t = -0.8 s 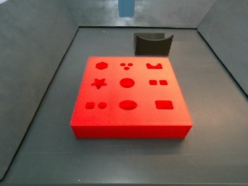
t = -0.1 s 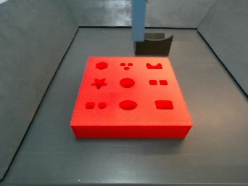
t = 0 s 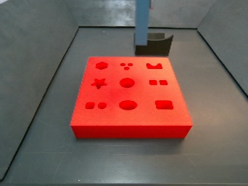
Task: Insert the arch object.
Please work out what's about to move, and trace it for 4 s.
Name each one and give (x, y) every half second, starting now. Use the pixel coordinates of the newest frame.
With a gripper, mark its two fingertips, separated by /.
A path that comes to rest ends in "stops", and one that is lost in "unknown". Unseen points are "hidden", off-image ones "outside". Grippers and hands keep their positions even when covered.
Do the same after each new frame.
blue arch peg: (142, 21) (150, 26) (151, 30) (155, 33) (158, 36) (161, 39) (161, 43) (158, 47) (157, 50)
gripper: (154, 6)/(133, 7) (162, 18)/(144, 17) (161, 26)/(145, 23) (166, 35)/(155, 30) (164, 38)/(157, 31) (162, 39)/(159, 32) (162, 44)/(161, 37) (160, 48)/(158, 41) (158, 52)/(155, 45)

